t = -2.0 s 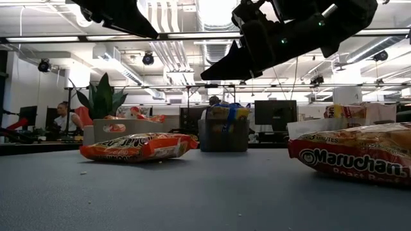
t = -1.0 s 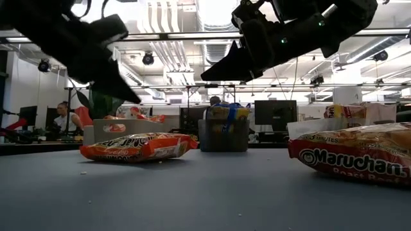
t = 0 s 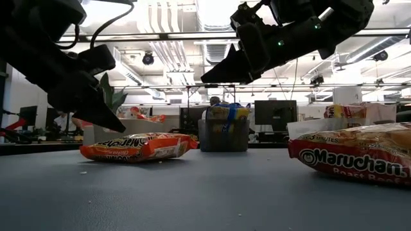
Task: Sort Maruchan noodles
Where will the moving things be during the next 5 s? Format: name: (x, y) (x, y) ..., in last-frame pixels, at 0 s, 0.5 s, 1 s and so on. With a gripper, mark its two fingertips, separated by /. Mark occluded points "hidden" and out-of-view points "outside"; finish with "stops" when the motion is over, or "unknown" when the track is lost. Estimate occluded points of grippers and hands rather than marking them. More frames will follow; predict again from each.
orange Maruchan chicken ramen packet: (139, 148) (139, 148) (139, 148) (141, 146) (147, 147) (157, 148) (155, 148) (154, 148) (150, 144) (148, 141) (146, 139)
robot's left gripper: (124, 129)/(124, 129) (122, 131)/(122, 131) (122, 130)/(122, 130) (124, 129)/(124, 129) (142, 135)/(142, 135) (131, 118)/(131, 118) (120, 142)/(120, 142) (117, 150)/(117, 150) (118, 149)/(118, 149) (121, 147)/(121, 147) (121, 138)/(121, 138)
robot's right gripper: (202, 80)/(202, 80) (202, 81)/(202, 81) (202, 83)/(202, 83) (202, 82)/(202, 82) (202, 82)/(202, 82) (201, 77)/(203, 86) (205, 95)/(216, 111) (207, 116)/(220, 133) (174, 124)/(185, 146) (165, 128)/(173, 144) (168, 130)/(171, 137)

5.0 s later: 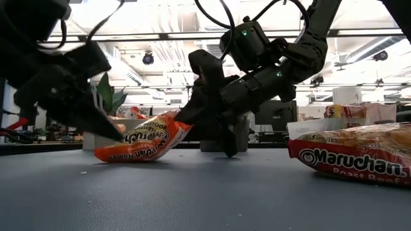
orange Maruchan chicken ramen packet: (146, 139) (153, 113) (161, 87) (168, 61) (153, 85) (141, 106) (141, 110) (138, 111) (128, 112) (121, 113) (120, 115)
robot's left gripper: (121, 138)/(121, 138) (121, 77)/(121, 77) (109, 28)/(109, 28) (97, 28)/(97, 28) (96, 24)/(96, 24) stops
robot's right gripper: (168, 130)/(171, 137) (166, 102)/(168, 107) (163, 75)/(167, 77) (174, 58)/(177, 60) (151, 70)/(155, 71) (147, 97)/(150, 97) (147, 99)/(151, 99) (141, 99)/(148, 100) (127, 97)/(137, 98) (126, 105)/(131, 106) (133, 98)/(133, 98)

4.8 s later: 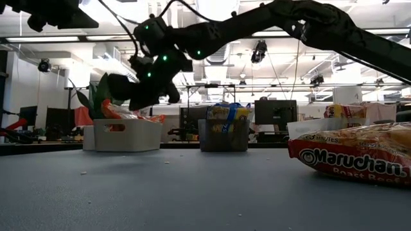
red Maruchan roast beef ramen packet: (362, 154) (362, 154) (362, 154) (362, 154) (362, 154) (362, 154) (362, 154) (362, 153) (359, 149) (353, 153) (353, 153)
robot's left gripper: (97, 24)/(97, 24) (97, 24)/(97, 24) (95, 43)/(95, 43) (101, 88)/(101, 88) (110, 100)/(110, 100) (121, 118)/(121, 118) (141, 88)/(141, 88) (150, 64)/(150, 64) (151, 64)/(151, 64) (153, 63)/(153, 63) (154, 62)/(154, 62)
robot's right gripper: (132, 107)/(133, 107) (122, 88)/(122, 88) (151, 69)/(151, 69) (171, 57)/(171, 57) (195, 53)/(195, 53) (206, 54)/(206, 54) (229, 60)/(229, 60) (315, 61)/(315, 61) outside (287, 132)/(287, 132) (405, 111)/(405, 111)

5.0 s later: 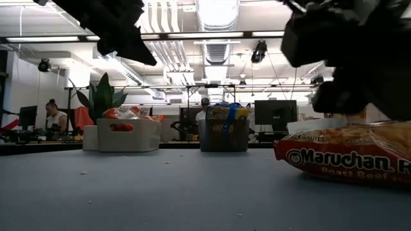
red Maruchan roast beef ramen packet: (353, 153) (265, 147) (260, 146) (259, 145) (258, 144) (256, 142) (255, 141) (253, 140) (249, 141) (238, 126) (235, 85)
robot's left gripper: (154, 62)/(154, 62) (156, 63)/(156, 63) (178, 74)/(178, 74) (224, 104)/(224, 104) (230, 131)/(230, 131) (219, 142)/(219, 142) (210, 153)/(210, 153) (211, 154)/(211, 154) (210, 142)/(210, 142) (194, 86)/(194, 86) (164, 50)/(164, 50)
robot's right gripper: (405, 111)/(405, 111) (274, 134)/(274, 134) (290, 109)/(290, 109) (298, 110)/(298, 110) (309, 119)/(312, 123) (288, 118)/(303, 140) (249, 119)/(264, 150) (238, 127)/(250, 153) (241, 132)/(247, 145) (233, 120)/(238, 132) (223, 71)/(226, 81)

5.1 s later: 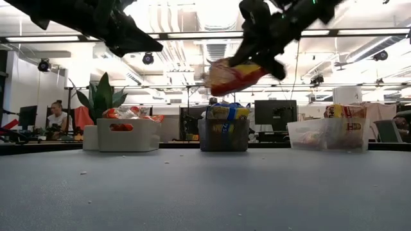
red Maruchan roast beef ramen packet: (235, 76) (290, 78) (319, 103) (313, 111) (312, 119) (317, 125) (317, 125) (316, 127) (315, 129) (314, 131) (313, 132)
robot's right gripper: (228, 68)/(233, 76) (284, 72)/(289, 73) (314, 98)/(319, 97) (305, 107)/(310, 107) (302, 113)/(308, 112) (312, 108)/(318, 104) (315, 103)/(316, 102) (316, 118)/(316, 118) (317, 123)/(317, 123) (315, 130)/(315, 130) (321, 112)/(321, 112)

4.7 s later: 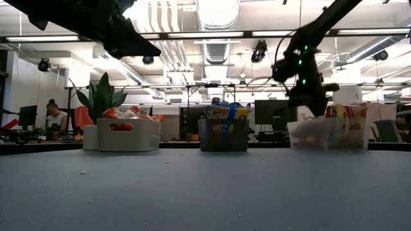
robot's left gripper: (159, 53)/(159, 53) (159, 53)/(159, 53) (159, 53)/(159, 53) (156, 45)/(156, 45) (130, 36)/(130, 36) (105, 32)/(105, 32) (99, 37)/(99, 37) (100, 48)/(100, 48) (101, 57)/(101, 57) stops
robot's right gripper: (320, 121)/(320, 121) (327, 124)/(327, 124) (320, 106)/(320, 106) (291, 78)/(291, 78) (291, 66)/(291, 66) (308, 66)/(308, 66) (321, 54)/(321, 54) (321, 68)/(320, 68) (319, 77)/(319, 77) stops

